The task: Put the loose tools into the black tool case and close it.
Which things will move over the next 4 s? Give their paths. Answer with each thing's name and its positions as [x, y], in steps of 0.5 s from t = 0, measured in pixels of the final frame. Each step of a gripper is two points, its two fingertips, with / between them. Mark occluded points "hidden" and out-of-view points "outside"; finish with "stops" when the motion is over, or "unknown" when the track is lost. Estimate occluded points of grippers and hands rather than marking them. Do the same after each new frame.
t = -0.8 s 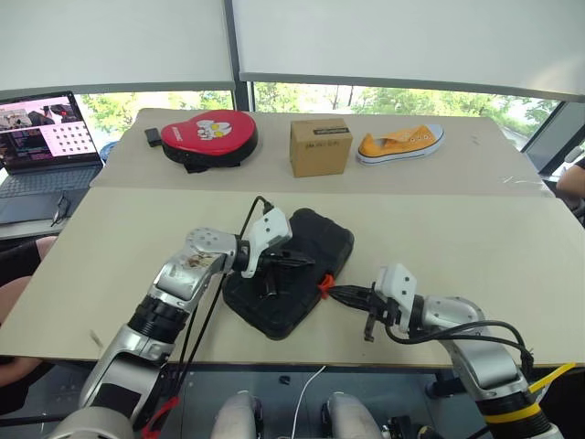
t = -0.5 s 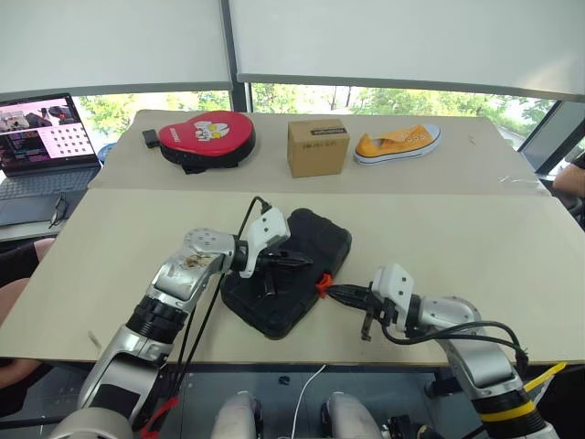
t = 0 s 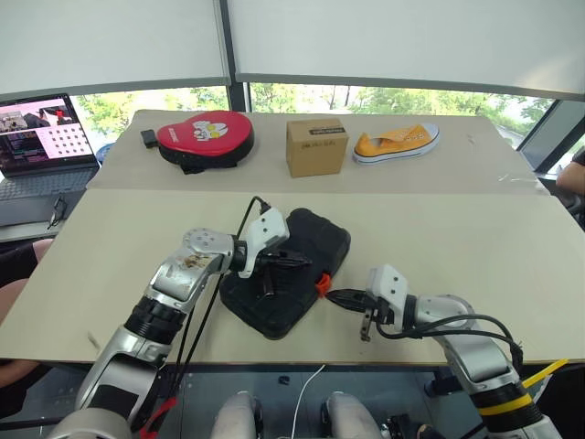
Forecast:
black tool case with orange latch: [285, 273] [277, 274] [271, 274] [266, 273] [265, 272] [265, 273] [265, 273] [266, 274] [275, 272]
left gripper: [312, 262]/[305, 265] [306, 262]/[299, 266] [302, 263]/[296, 267] [301, 263]/[294, 266] [300, 262]/[294, 266] [300, 263]/[294, 266] [300, 263]/[293, 267] [247, 246]/[259, 269] [159, 279]/[186, 307]
right gripper: [325, 294]/[325, 296] [319, 290]/[319, 293] [312, 289]/[312, 292] [306, 289]/[306, 292] [300, 294]/[300, 297] [297, 297]/[297, 299] [298, 295]/[298, 298] [345, 298]/[345, 301] [398, 276]/[389, 295]

